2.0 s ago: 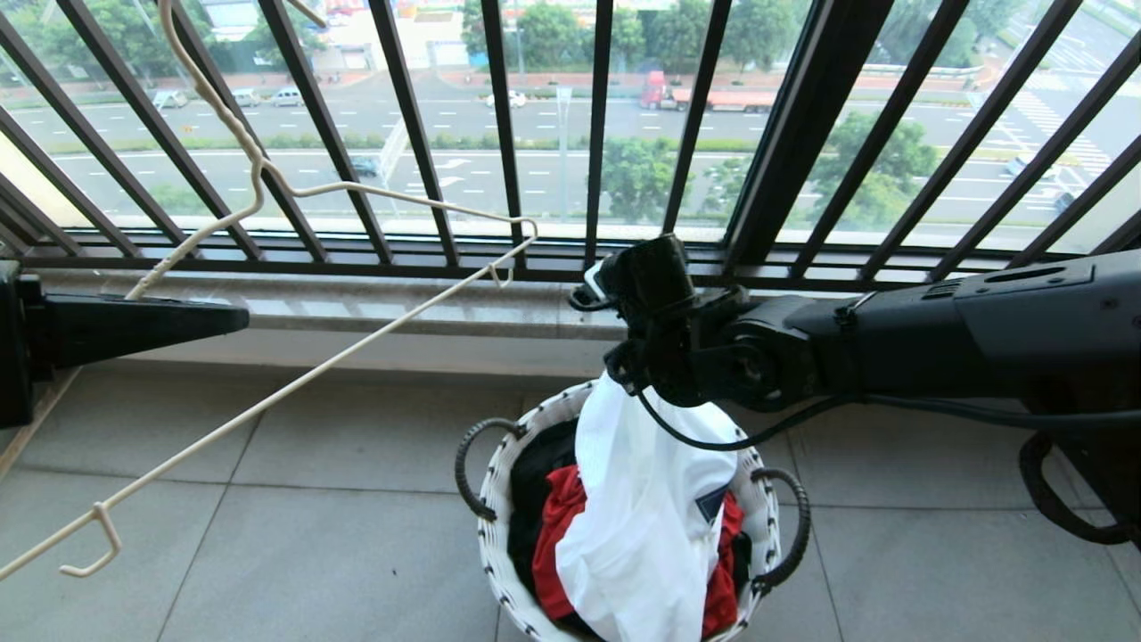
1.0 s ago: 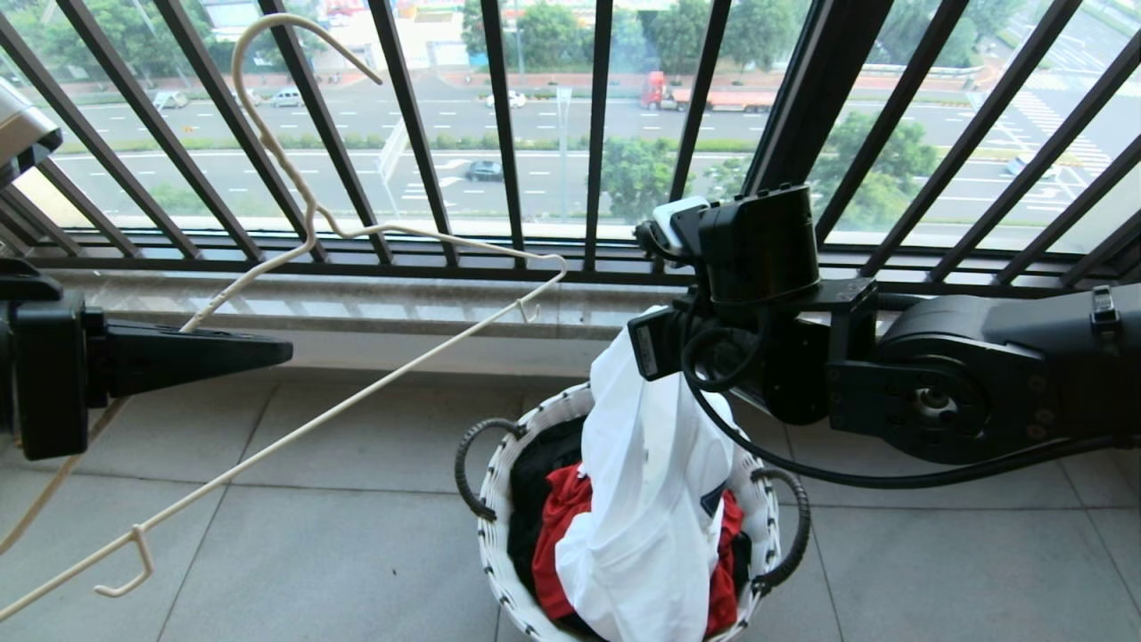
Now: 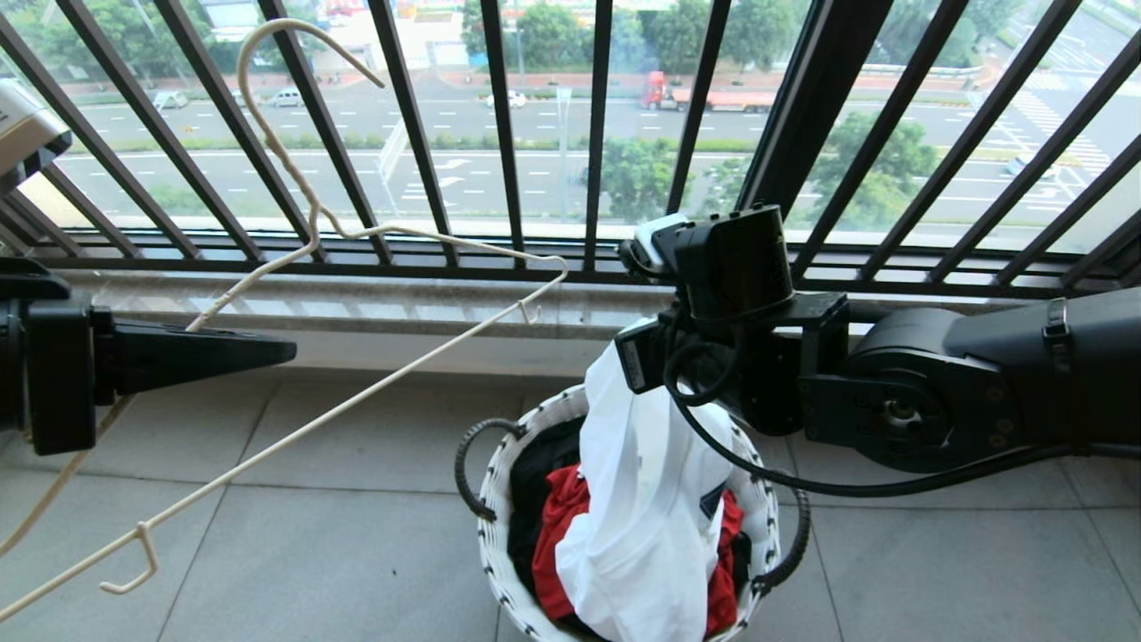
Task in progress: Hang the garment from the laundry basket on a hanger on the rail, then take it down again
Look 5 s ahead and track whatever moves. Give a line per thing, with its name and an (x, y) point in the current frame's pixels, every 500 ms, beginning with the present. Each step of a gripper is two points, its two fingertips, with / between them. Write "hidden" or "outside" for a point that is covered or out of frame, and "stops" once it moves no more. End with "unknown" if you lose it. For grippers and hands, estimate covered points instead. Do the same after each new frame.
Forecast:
beige wire hanger: (269, 326) (267, 323) (266, 325) (268, 330) (270, 331) (273, 336) (281, 360) (297, 407) (316, 417) (329, 423) (339, 412)
white T-shirt with blue logo: (642, 494) (638, 492) (632, 494) (629, 498) (627, 500) (627, 501) (629, 497) (631, 486) (627, 468) stops
robot's left gripper: (288, 343)/(291, 344) (284, 341)/(287, 343) (281, 344)/(284, 346) (285, 348)/(288, 351) (285, 349)/(288, 351) (289, 351)/(292, 353) (298, 379)/(302, 382) (306, 404)/(310, 408) (323, 421)/(326, 426) (330, 427)/(333, 433) (341, 426)/(344, 431)
robot's right gripper: (644, 333)/(646, 332) (640, 339)/(642, 338) (641, 339)/(643, 338) (642, 339)/(643, 338) (639, 341)/(641, 340) (639, 340)/(640, 339) (646, 329)/(648, 328) (654, 301)/(656, 301) (638, 287)/(640, 287) stops

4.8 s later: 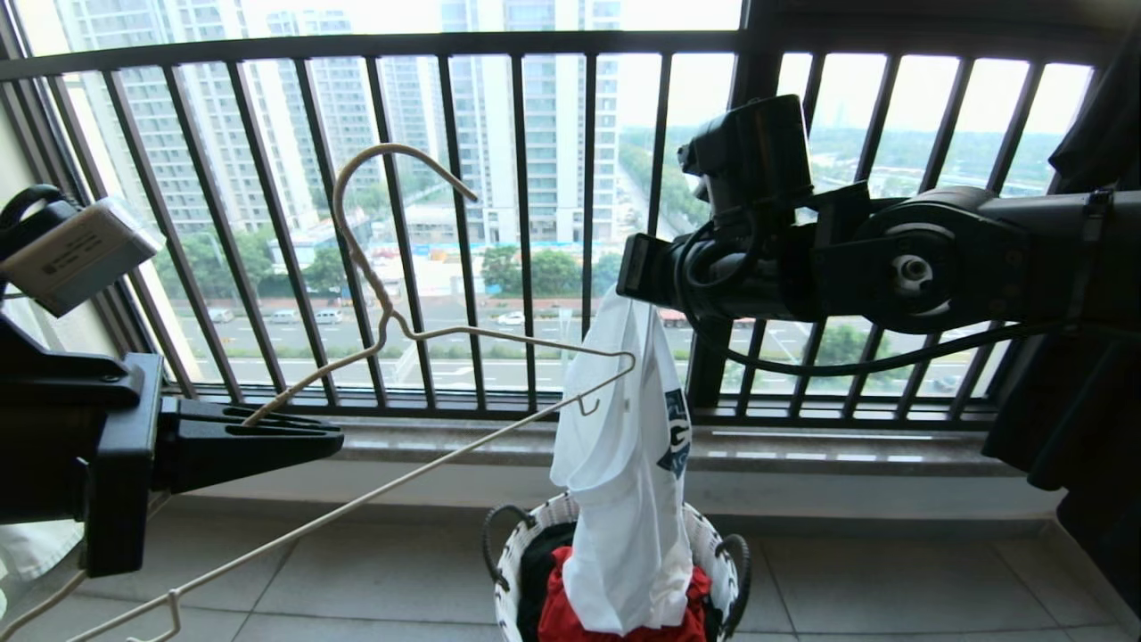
beige wire hanger: (335, 426) (345, 389) (353, 389) (353, 378) (371, 365) (385, 348) (388, 346) (412, 371) (433, 374) (454, 384) (475, 395)
robot's left gripper: (336, 427)/(339, 432) (351, 394)/(354, 398) (367, 392)/(370, 395) (362, 370)/(367, 372) (405, 369)/(410, 370) (387, 333)/(392, 333) (379, 328)/(386, 328) (408, 355)/(415, 356) (412, 338)/(418, 339) (415, 361)/(422, 363) (466, 384)/(473, 386)
robot's right gripper: (633, 285)/(635, 286) (621, 293)/(623, 293) (611, 295)/(613, 296) (617, 291)/(619, 292) (617, 288)/(619, 289) (639, 267)/(640, 268) (647, 262)/(648, 262) (628, 274)/(629, 275) (612, 289)/(614, 290) (617, 307)/(619, 308) (617, 310)/(619, 310)

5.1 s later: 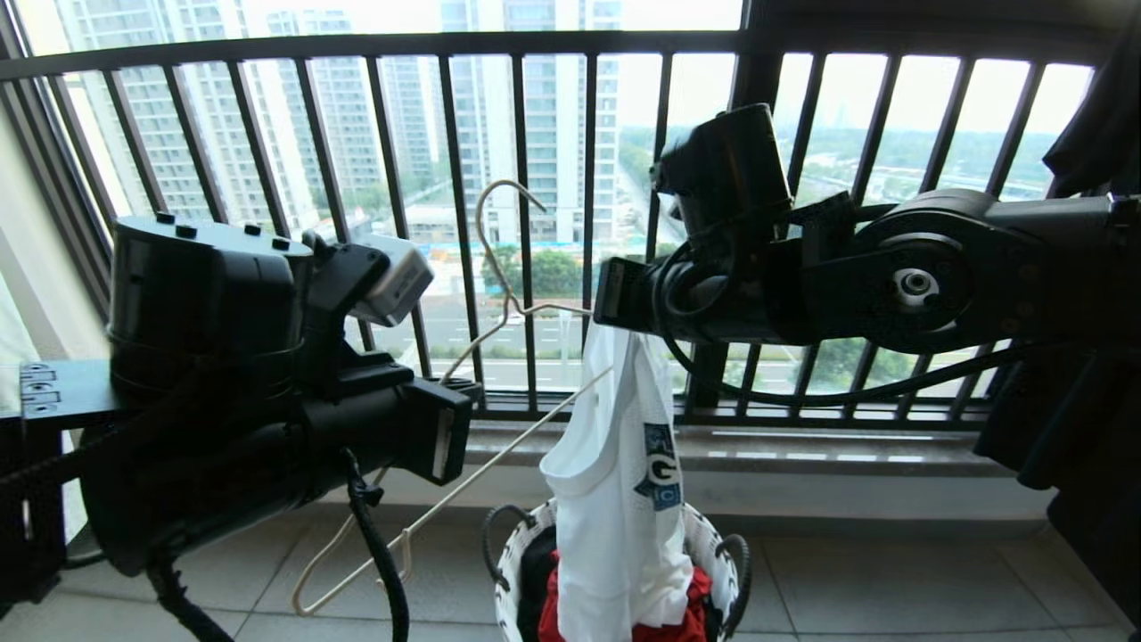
beige wire hanger: (478, 396) (506, 397) (528, 395) (540, 388) (546, 383) (549, 379) (549, 360) (549, 351) (554, 353) (546, 333) (516, 288)
white T-shirt with blue logo: (617, 474) (608, 477) (607, 478) (606, 475) (606, 472) (606, 470) (605, 450) (603, 439) (603, 439) (598, 421) (571, 383)
robot's left gripper: (473, 380)/(480, 382) (494, 384)/(500, 386) (514, 373)/(520, 375) (524, 376)/(531, 377) (533, 371)/(539, 372) (536, 367)/(542, 369) (539, 351)/(545, 352) (538, 339)/(544, 340) (543, 341)/(549, 342) (534, 324)/(540, 325) (494, 279)/(501, 279)
robot's right gripper: (614, 311)/(616, 311) (589, 306)/(591, 306) (580, 314)/(581, 314) (572, 320)/(574, 320) (576, 310)/(578, 310) (559, 327)/(561, 327) (556, 333)/(559, 333) (560, 330)/(562, 331) (565, 321)/(567, 321) (542, 316)/(599, 322) (574, 276)/(653, 287)

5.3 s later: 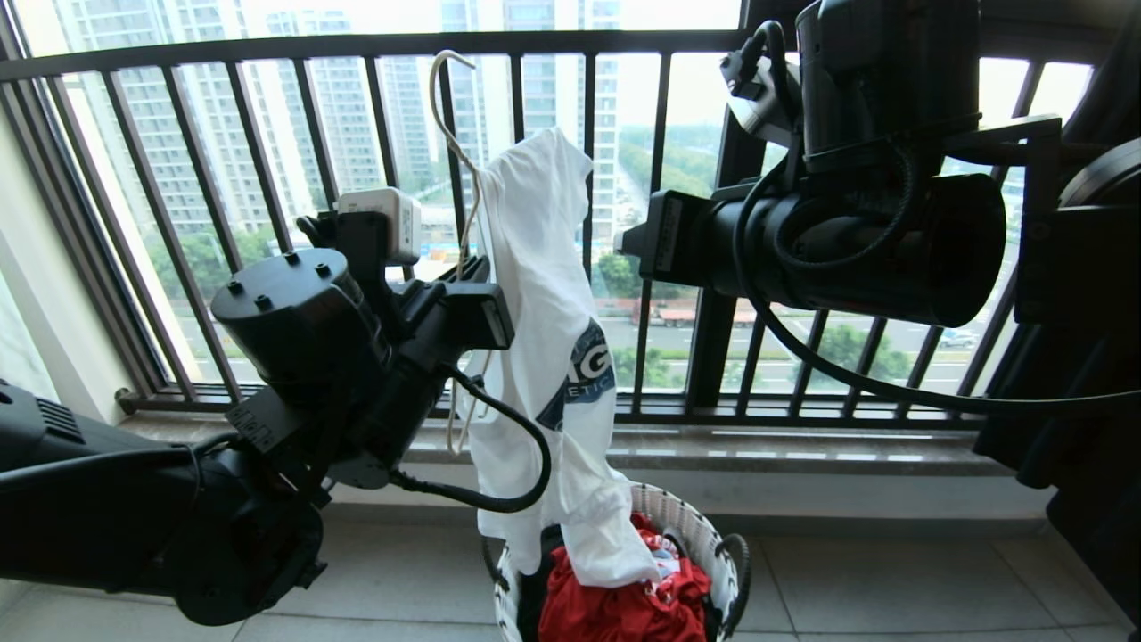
beige wire hanger: (497, 260) (499, 268) (503, 286) (486, 300) (470, 330) (456, 373) (441, 421) (433, 450) (424, 451) (426, 445) (427, 438)
white T-shirt with blue logo: (553, 360) (543, 371) (542, 387) (540, 401) (539, 427) (544, 454) (551, 483) (555, 505) (563, 510) (577, 510) (590, 510)
robot's left gripper: (479, 257)/(485, 256) (488, 265)/(495, 264) (486, 287)/(492, 287) (466, 298)/(470, 297) (458, 333)/(461, 333) (439, 383)/(440, 385) (411, 438)/(409, 441) (401, 465)/(398, 469) (381, 478)/(377, 484) (369, 469)/(364, 475) (370, 445)/(366, 451)
robot's right gripper: (624, 249)/(673, 258) (675, 238)/(677, 239) (676, 244)/(678, 244) (678, 183)/(680, 182) (633, 201)/(635, 200) (650, 273)/(651, 272) (633, 314)/(658, 263) (589, 395)/(614, 307) (562, 426)/(575, 324) (521, 436)/(540, 334) (520, 419)/(530, 363)

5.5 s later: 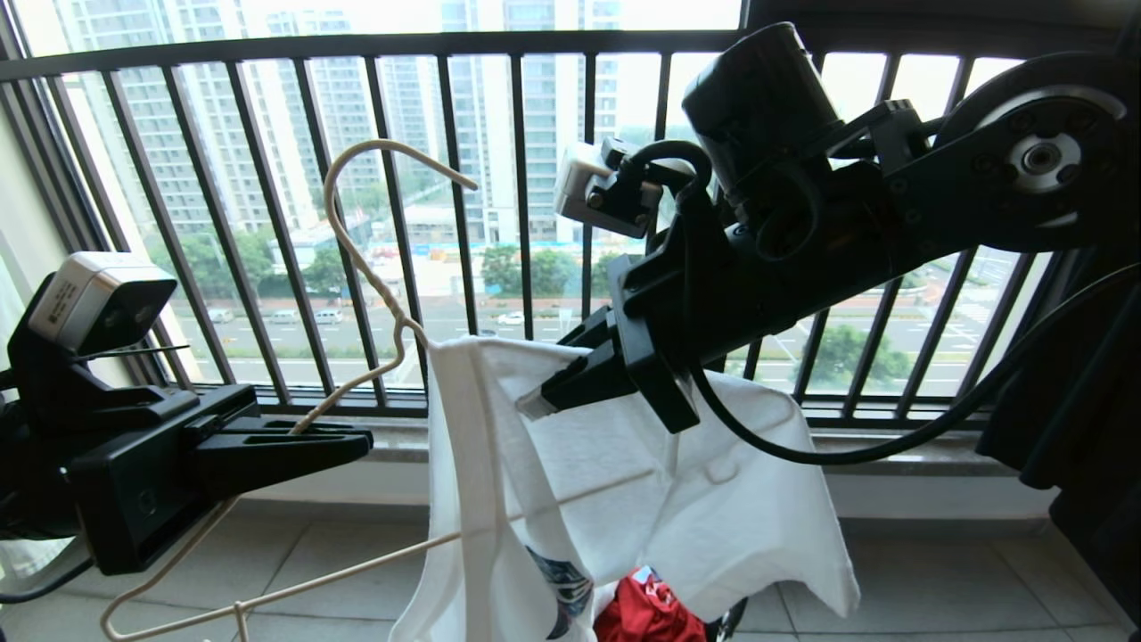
beige wire hanger: (428, 432) (428, 461) (447, 449) (474, 418) (514, 347) (543, 279) (561, 229) (564, 207) stops
white T-shirt with blue logo: (603, 510) (595, 528) (597, 526) (604, 512) (618, 466) (621, 420) (621, 383) (624, 367) (627, 367) stops
robot's left gripper: (369, 434)/(365, 440) (375, 429)/(360, 450) (379, 371)/(354, 409) (293, 277)/(250, 282) (243, 224)/(241, 223) (262, 188)/(260, 184) (403, 297)/(404, 295) (441, 357)/(449, 355) (436, 379)/(495, 361) (441, 385)/(516, 362) (453, 398)/(514, 380)
robot's right gripper: (522, 403)/(525, 383) (523, 399)/(523, 397) (532, 404)/(532, 401) (551, 373)/(551, 370) (580, 317)/(580, 314) (601, 239)/(603, 237) (614, 202)/(615, 200) (615, 186)/(616, 185) (616, 187)/(617, 186) (619, 184)/(621, 183) (621, 178)/(623, 177)

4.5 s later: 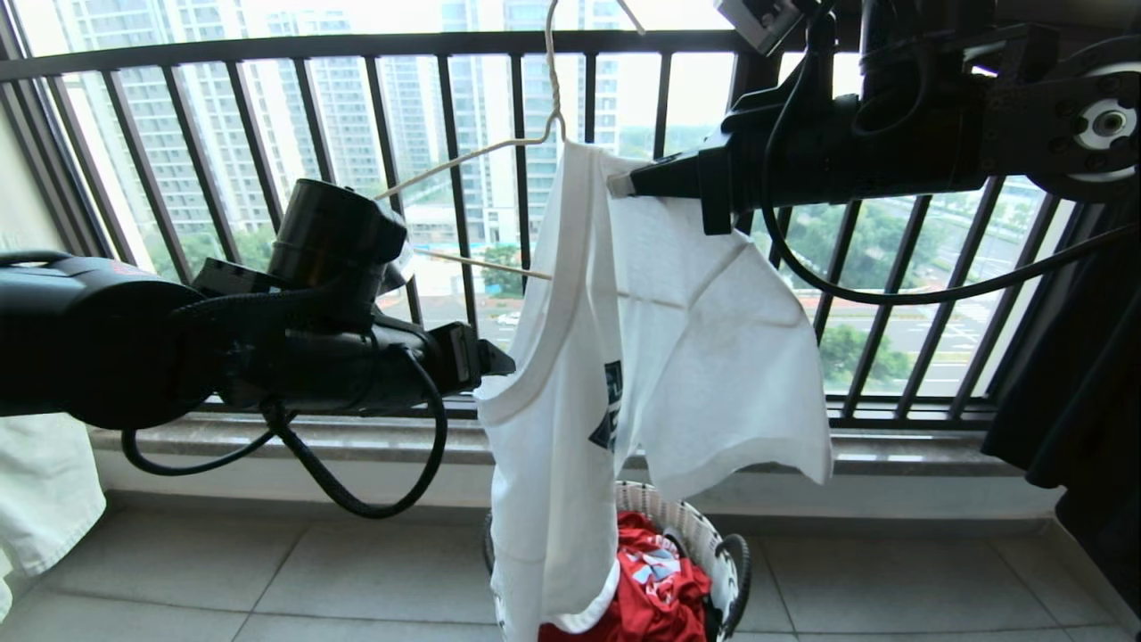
beige wire hanger: (567, 207) (569, 201) (570, 200) (582, 218) (597, 228) (612, 229) (625, 227) stops
white T-shirt with blue logo: (629, 367) (633, 364) (631, 362) (627, 374) (625, 377) (628, 376) (636, 376) (644, 377) (650, 379) stops
robot's left gripper: (441, 385)/(514, 362) (451, 398)/(516, 379) (480, 389)/(483, 388) (454, 367)/(457, 366) (421, 344)/(424, 343) (406, 332)/(409, 331) (399, 332)/(402, 331) (405, 343)/(407, 341) (424, 360)/(427, 359) (432, 355)/(434, 354) (423, 344)/(426, 343)
robot's right gripper: (619, 184)/(620, 183) (621, 179)/(622, 177) (623, 178)/(624, 177) (634, 190)/(636, 189) (648, 204)/(649, 203) (666, 207)/(667, 206) (685, 202)/(687, 201) (688, 199)/(689, 198) (681, 195)/(682, 194) stops

